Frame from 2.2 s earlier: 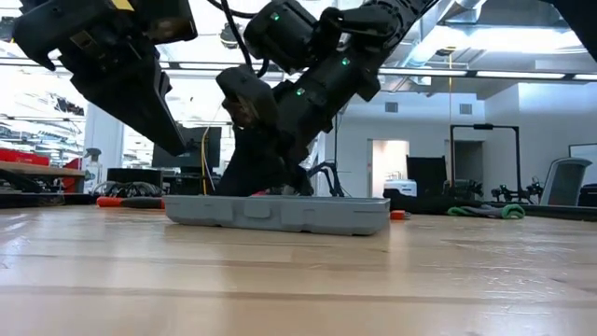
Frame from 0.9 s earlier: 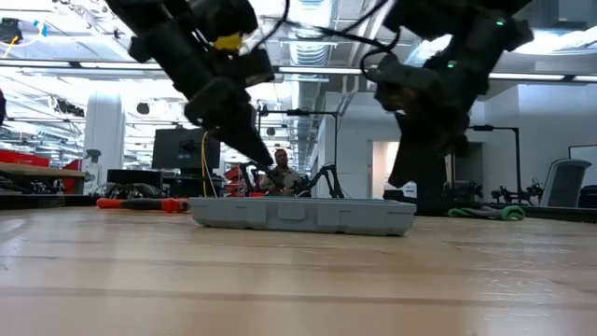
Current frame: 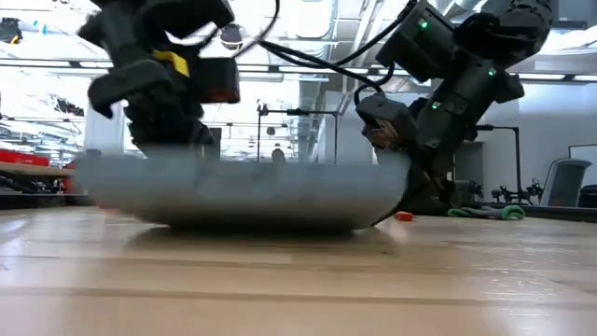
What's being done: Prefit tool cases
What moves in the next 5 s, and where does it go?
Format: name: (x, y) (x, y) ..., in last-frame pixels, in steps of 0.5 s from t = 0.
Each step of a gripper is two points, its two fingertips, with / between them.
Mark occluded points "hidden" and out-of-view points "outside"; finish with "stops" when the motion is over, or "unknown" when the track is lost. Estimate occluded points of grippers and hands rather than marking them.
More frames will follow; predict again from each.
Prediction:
gray plastic tool case: (243, 191) (220, 222) (220, 222) (220, 222) (220, 222) (220, 222) (220, 222) (220, 222) (220, 222) (220, 222) (232, 222)
orange bit holder: (403, 216) (403, 216) (403, 216) (403, 216) (401, 216) (400, 216) (399, 217) (404, 217) (404, 219) (415, 210) (422, 186)
left gripper: (187, 182)/(177, 182) (206, 143)/(201, 143) (208, 143)/(202, 143) (201, 148)/(195, 148) (201, 149)/(195, 149) (201, 149)/(195, 149) (201, 149)/(195, 149) (198, 151)/(193, 151) (191, 154)/(185, 154) (188, 155)/(182, 155) (197, 152)/(183, 151)
right gripper: (373, 224)/(401, 213) (397, 164)/(483, 147) (396, 204)/(438, 205) (384, 215)/(421, 218) (380, 215)/(417, 218) (376, 216)/(414, 218) (376, 216)/(413, 217) (390, 219)/(406, 217) (392, 222)/(402, 220) (406, 212)/(416, 210) (415, 186)/(424, 186)

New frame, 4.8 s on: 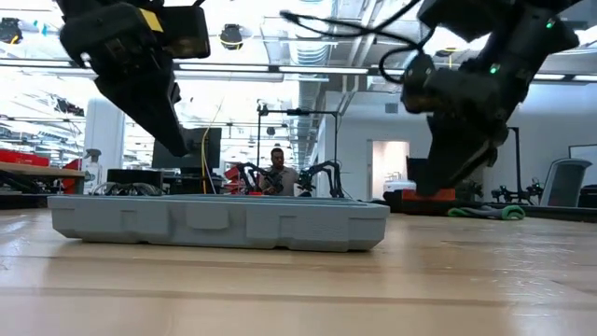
gray plastic tool case: (220, 222) (249, 221) (277, 219) (300, 218) (300, 218) (300, 218) (301, 218) (310, 220) (322, 221) (329, 222) (334, 223)
orange bit holder: (428, 194) (412, 173) (396, 153) (376, 134) (340, 135) (310, 182) (297, 194) (304, 200) (314, 201) (318, 202) (322, 202)
left gripper: (185, 155)/(179, 155) (215, 149)/(188, 146) (246, 142)/(197, 136) (252, 132)/(198, 125) (174, 111)/(167, 111) (147, 118)/(141, 118) (142, 131)/(135, 132) (141, 133)/(134, 134) (225, 163)/(219, 163) (260, 182)/(254, 182) (278, 197)/(271, 196)
right gripper: (422, 195)/(431, 192) (405, 173)/(413, 176) (388, 151)/(396, 160) (368, 131)/(375, 145) (333, 133)/(341, 145) (306, 184)/(312, 189) (290, 198)/(298, 198) (296, 203)/(305, 202) (307, 204)/(315, 203) (312, 205)/(321, 204) (316, 205)/(325, 204)

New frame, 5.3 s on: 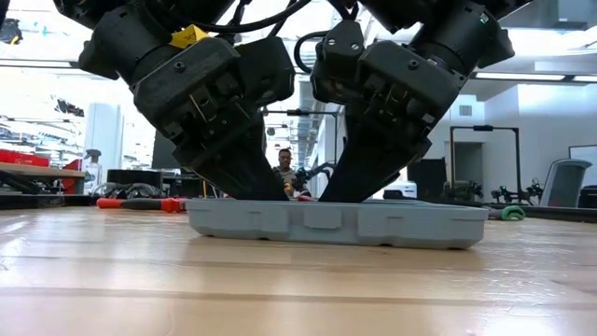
gray plastic tool case: (337, 223) (344, 225) (347, 226) (341, 224) (334, 223) (334, 223) (342, 224) (353, 225) (341, 224) (314, 222) (303, 221)
left gripper: (288, 206)/(282, 205) (287, 207)/(281, 206) (288, 207)/(281, 206) (292, 205)/(285, 204) (298, 203)/(291, 202) (310, 197)/(303, 197) (321, 197)/(315, 198) (329, 199)/(322, 200) (314, 201)/(308, 201) (286, 203)/(279, 203) (272, 204)/(265, 203)
right gripper: (319, 205)/(327, 204) (326, 206)/(335, 205) (346, 193)/(351, 182) (373, 173)/(398, 150) (386, 173)/(485, 157) (362, 193)/(465, 183) (352, 199)/(451, 188) (346, 199)/(444, 190) (340, 198)/(439, 192) (335, 195)/(436, 193) (329, 187)/(431, 185)

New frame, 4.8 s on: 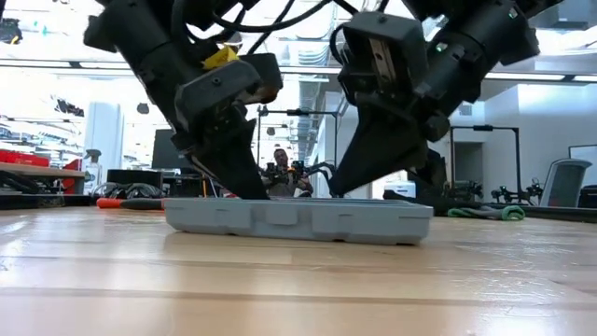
gray plastic tool case: (298, 220) (311, 222) (311, 223) (312, 223) (311, 223) (307, 223) (313, 222) (305, 223) (304, 224) (304, 224) (312, 226)
left gripper: (269, 204)/(262, 203) (276, 204)/(270, 203) (278, 204)/(271, 203) (280, 204)/(273, 203) (283, 202)/(276, 202) (285, 200)/(278, 201) (282, 204)/(275, 203) (279, 205)/(272, 204) (288, 178)/(281, 180) (290, 174)/(284, 175) (301, 203)/(295, 203)
right gripper: (332, 194)/(434, 194) (324, 177)/(426, 171) (344, 188)/(457, 177) (365, 199)/(488, 183) (382, 203)/(501, 186) (383, 205)/(498, 187) (347, 190)/(462, 180) (300, 203)/(420, 200) (296, 204)/(418, 200) (296, 204)/(418, 201) (303, 205)/(420, 203)

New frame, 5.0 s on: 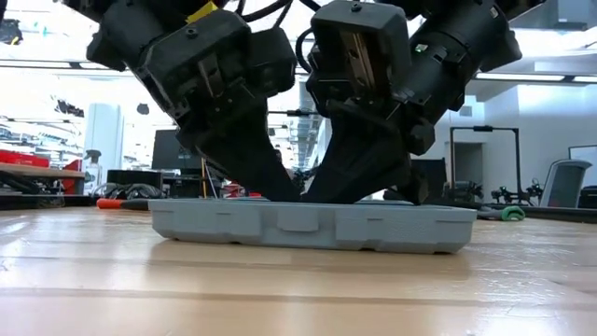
left gripper: (301, 203)/(295, 203) (302, 205)/(296, 204) (282, 206)/(275, 205) (261, 206)/(254, 205) (245, 206)/(238, 205) (249, 206)/(242, 205) (252, 206)/(245, 205) (277, 203)/(270, 203) (310, 203)/(302, 203) (301, 202)/(294, 202) (263, 65)/(204, 77)
right gripper: (303, 205)/(420, 203) (329, 205)/(428, 192) (322, 205)/(417, 195) (315, 205)/(406, 198) (309, 205)/(397, 200) (310, 205)/(402, 200) (309, 201)/(414, 185) (321, 201)/(431, 184) (328, 205)/(436, 189) (330, 198)/(427, 181) (340, 24)/(419, 58)

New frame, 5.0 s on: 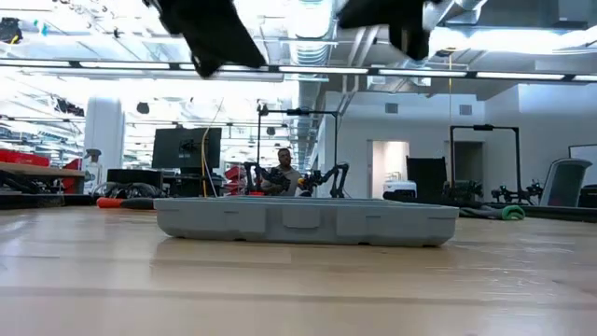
left gripper: (263, 65)/(204, 77) (239, 33)/(168, 46) (232, 46)/(156, 60) (243, 92)/(178, 115) (241, 94)/(180, 121) (250, 71)/(187, 101) (244, 78)/(182, 99) (229, 103)/(168, 109) (213, 128)/(154, 118) (216, 132)/(157, 124) (217, 132)/(160, 125)
right gripper: (340, 24)/(419, 58) (396, 33)/(460, 48) (410, 57)/(466, 56) (344, 91)/(412, 89) (343, 105)/(413, 106) (389, 114)/(471, 120) (402, 118)/(486, 128) (393, 119)/(473, 132) (384, 120)/(461, 136) (393, 142)/(457, 136) (383, 152)/(396, 146)

